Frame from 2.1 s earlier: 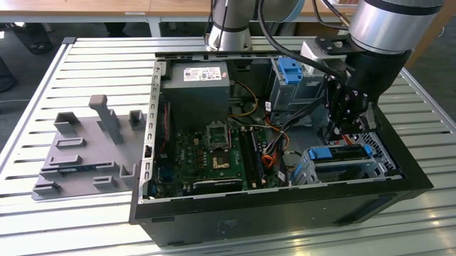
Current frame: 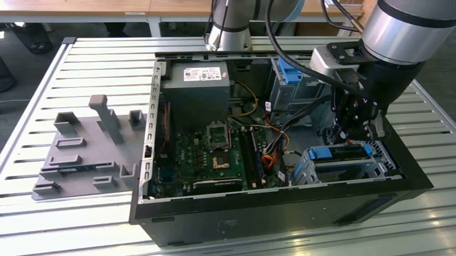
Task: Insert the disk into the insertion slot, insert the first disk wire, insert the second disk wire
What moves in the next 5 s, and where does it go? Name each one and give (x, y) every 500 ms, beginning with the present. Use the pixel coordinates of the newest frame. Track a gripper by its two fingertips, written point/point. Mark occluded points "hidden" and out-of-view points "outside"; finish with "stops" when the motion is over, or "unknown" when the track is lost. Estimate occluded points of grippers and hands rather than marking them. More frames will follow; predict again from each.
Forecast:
gripper: (336, 139)/(337, 141) (337, 141)/(339, 143) (338, 143)/(339, 145) (339, 145)/(340, 147) stops

